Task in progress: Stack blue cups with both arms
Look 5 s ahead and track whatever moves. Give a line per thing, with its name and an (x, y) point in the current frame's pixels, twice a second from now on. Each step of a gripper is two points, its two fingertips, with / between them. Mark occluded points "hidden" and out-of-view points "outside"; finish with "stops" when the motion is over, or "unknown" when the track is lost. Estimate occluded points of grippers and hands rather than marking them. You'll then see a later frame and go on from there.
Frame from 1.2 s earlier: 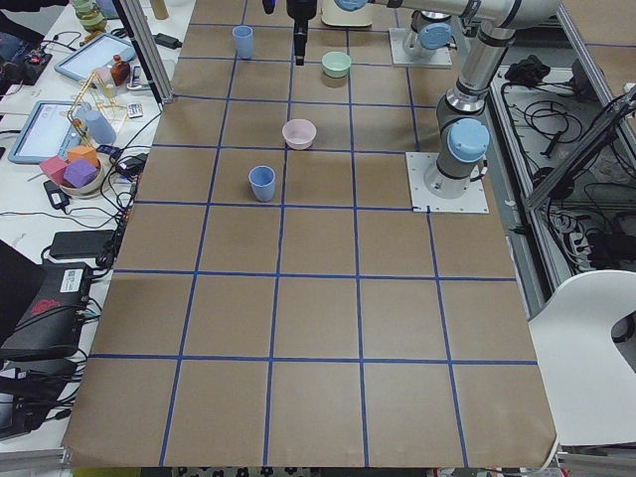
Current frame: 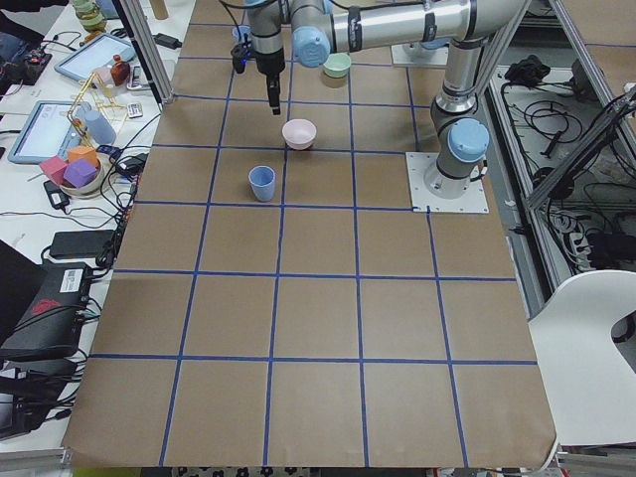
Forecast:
blue cup: (262, 184) (262, 174) (261, 165) (260, 155) (282, 107) (304, 83) (310, 86) (315, 90) stops
right gripper: (276, 114)/(276, 107) (271, 125)/(271, 119) (266, 136)/(266, 131) (261, 147)/(261, 143) (282, 98)/(282, 94) (302, 71)/(302, 68) (302, 71)/(302, 66) (302, 71)/(302, 65) stops
left gripper: outside outside outside outside outside outside outside outside outside (235, 5)/(235, 1) (239, 24)/(239, 19)

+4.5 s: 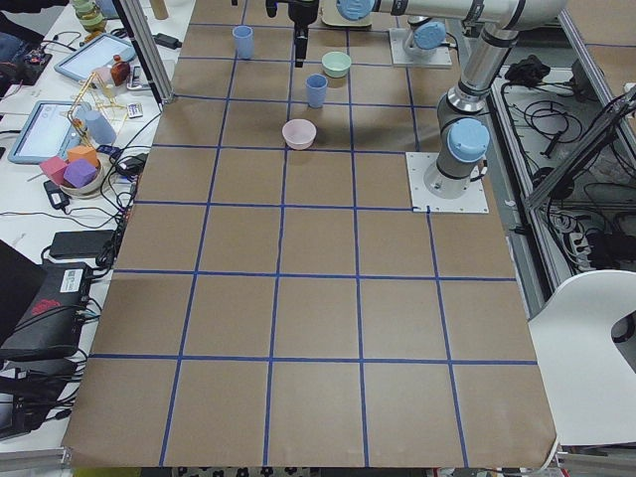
blue cup: (242, 42) (242, 42) (244, 38) (245, 33) (246, 28) (270, 39) (296, 53) (313, 63) (314, 68) (315, 72) (316, 75)
left gripper: (235, 5)/(235, 1) (239, 26)/(239, 21) (241, 25)/(241, 21) (243, 22)/(243, 18) (245, 19)/(245, 16) (269, 31)/(269, 28) (296, 44)/(296, 42) (313, 55)/(313, 52) (314, 60)/(314, 57) (315, 63)/(315, 60) outside

